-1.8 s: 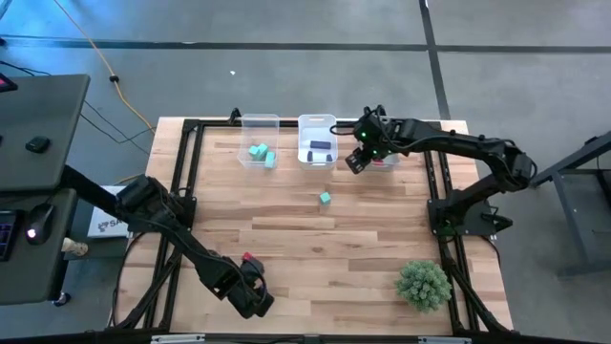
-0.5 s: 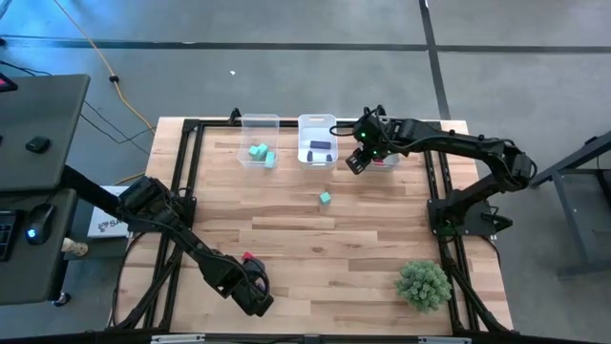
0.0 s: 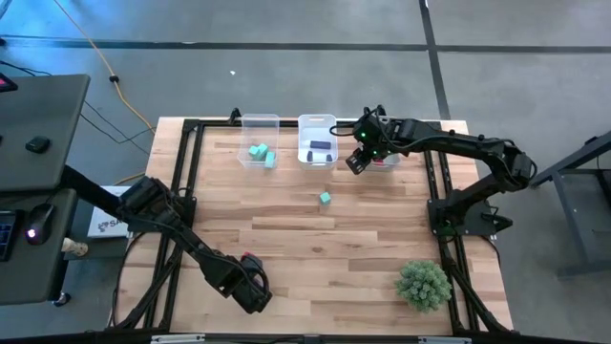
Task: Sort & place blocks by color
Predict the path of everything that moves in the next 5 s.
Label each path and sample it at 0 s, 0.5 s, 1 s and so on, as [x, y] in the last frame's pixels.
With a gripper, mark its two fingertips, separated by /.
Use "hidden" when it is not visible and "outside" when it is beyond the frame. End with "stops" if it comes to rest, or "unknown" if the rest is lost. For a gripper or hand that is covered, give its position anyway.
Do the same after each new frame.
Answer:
robot's left gripper: [246, 284]/[252, 290] [246, 274]/[250, 277] [250, 276]/[250, 276] [263, 262]/[263, 262] [286, 232]/[286, 232] [299, 194]/[299, 194] [298, 183]/[298, 183] [294, 186]/[294, 186] [298, 195]/[298, 195] stops
robot's right gripper: [356, 156]/[363, 150] [356, 156]/[363, 150] [356, 156]/[363, 150] [350, 164]/[357, 159] [337, 169]/[341, 164] [331, 163]/[336, 159] [327, 161]/[332, 159] [319, 167]/[328, 168] [312, 183]/[321, 183] [302, 188]/[311, 189] [301, 188]/[308, 189]

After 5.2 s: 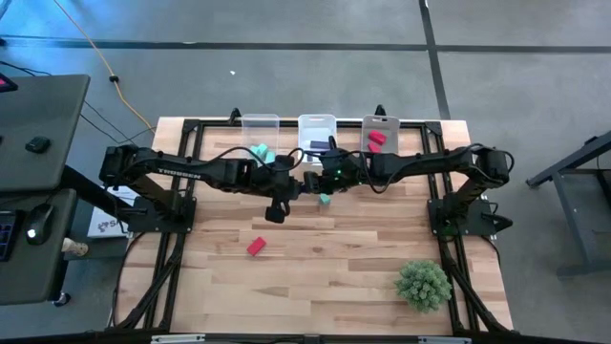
purple block: [301, 188] hidden hidden hidden [317, 132] [318, 137] [318, 144] [319, 150] stops
robot's left gripper: [300, 192]/[300, 192] [300, 188]/[300, 190] [297, 171]/[297, 180] [289, 156]/[290, 164] [285, 153]/[288, 160] [282, 146]/[286, 153] [284, 148]/[288, 154] [285, 148]/[288, 154] [282, 150]/[286, 156] [279, 156]/[283, 162] [281, 160]/[283, 167]
robot's right gripper: [302, 187]/[305, 188] [302, 187]/[304, 187] [308, 177]/[310, 177] [321, 142]/[323, 142] [321, 127]/[323, 126] [320, 144]/[322, 143] [322, 146]/[324, 145] [321, 148]/[326, 145] [315, 155]/[320, 152] [311, 182]/[315, 178] [315, 201]/[318, 194]

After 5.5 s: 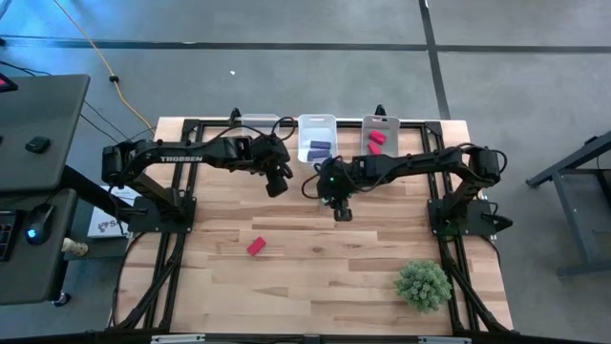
robot's left gripper: [282, 164]/[285, 171] [284, 163]/[287, 170] [284, 163]/[287, 170] [284, 163]/[287, 170] [284, 163]/[287, 170] [285, 167]/[288, 174] [285, 169]/[289, 172] [294, 160]/[298, 161] [294, 158]/[298, 159] stops
robot's right gripper: [325, 204]/[324, 196] [331, 198]/[328, 186] [331, 200]/[325, 190] [330, 203]/[324, 192] [329, 203]/[324, 193] [328, 200]/[326, 194] [316, 180]/[315, 174] [306, 167]/[306, 160] [302, 166]/[302, 159] [299, 164]/[300, 157] [296, 161]/[297, 154]

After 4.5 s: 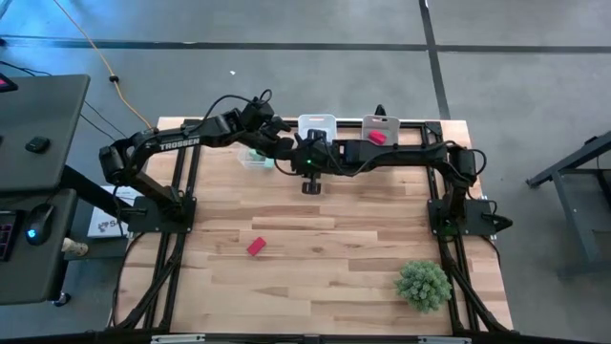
robot's left gripper: [295, 157]/[299, 158] [297, 156]/[301, 157] [300, 157]/[301, 157] [300, 156]/[300, 156] [287, 138]/[287, 138] [265, 125]/[265, 125] [261, 137]/[261, 137] [260, 141]/[260, 141] [257, 138]/[262, 142] [251, 134]/[257, 139] [248, 147]/[253, 152]
robot's right gripper: [299, 164]/[300, 157] [296, 161]/[297, 154] [296, 160]/[298, 153] [294, 161]/[297, 151] [295, 159]/[299, 149] [298, 149]/[303, 139] [302, 140]/[307, 131] [301, 142]/[306, 133] [299, 145]/[304, 136] [296, 153]/[300, 144] [294, 158]/[300, 148]

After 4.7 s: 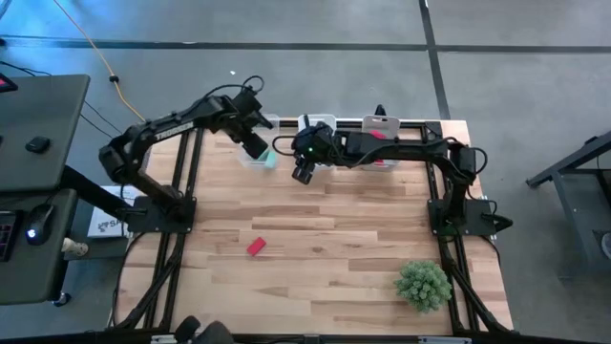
robot's left gripper: [250, 138]/[255, 143] [242, 160]/[247, 166] [241, 193]/[246, 199] [238, 214]/[244, 221] [243, 235]/[251, 243] [247, 245]/[254, 253] [248, 247]/[255, 254] [251, 246]/[258, 253] [250, 247]/[257, 254] [252, 247]/[255, 250] [255, 249]/[255, 249]
robot's right gripper: [295, 155]/[300, 145] [293, 164]/[299, 152] [296, 177]/[299, 165] [298, 181]/[300, 168] [303, 185]/[305, 172] [311, 188]/[312, 176] stops

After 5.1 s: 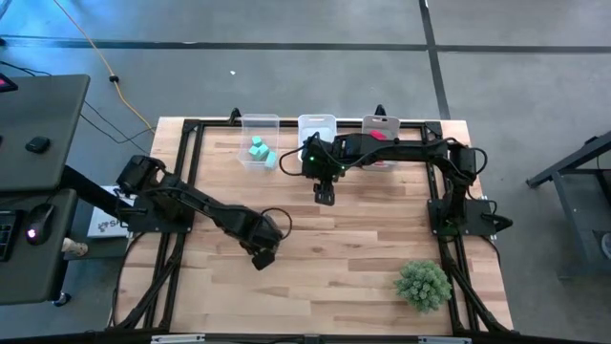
red block: hidden hidden [283, 193] [285, 191] [288, 185] [290, 180] [291, 176] hidden hidden hidden [377, 135]
robot's left gripper: [257, 247]/[257, 247] [272, 220]/[272, 220] [280, 199]/[280, 199] [284, 196]/[284, 196] [288, 189]/[288, 189] [291, 189]/[291, 189] [289, 180]/[289, 183] [285, 170]/[286, 178] [283, 164]/[285, 171] [281, 159]/[283, 166] [281, 158]/[283, 165]
robot's right gripper: [314, 191]/[315, 179] [311, 203]/[311, 192] [292, 198]/[291, 186] [286, 192]/[285, 180] [292, 190]/[293, 178] [291, 184]/[291, 182] [292, 179]/[293, 177] [313, 167]/[313, 165] [343, 137]/[344, 136] [369, 128]/[371, 127] [375, 134]/[376, 133]

